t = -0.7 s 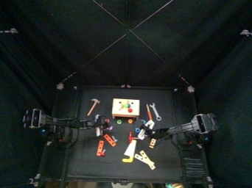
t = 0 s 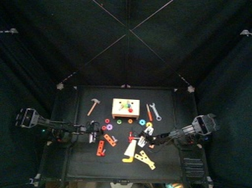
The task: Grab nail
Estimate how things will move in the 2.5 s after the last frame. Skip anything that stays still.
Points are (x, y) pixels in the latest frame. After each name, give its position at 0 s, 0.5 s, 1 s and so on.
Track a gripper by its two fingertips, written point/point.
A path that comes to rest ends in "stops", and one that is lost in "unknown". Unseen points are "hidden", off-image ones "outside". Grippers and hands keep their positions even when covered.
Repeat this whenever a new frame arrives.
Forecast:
robot's left gripper: (107, 132)/(106, 136) (103, 133)/(103, 137) (101, 129)/(100, 137) (100, 129)/(99, 137) stops
robot's right gripper: (138, 135)/(138, 134) (128, 142)/(128, 142) (119, 144)/(121, 139) (113, 140)/(118, 134) stops

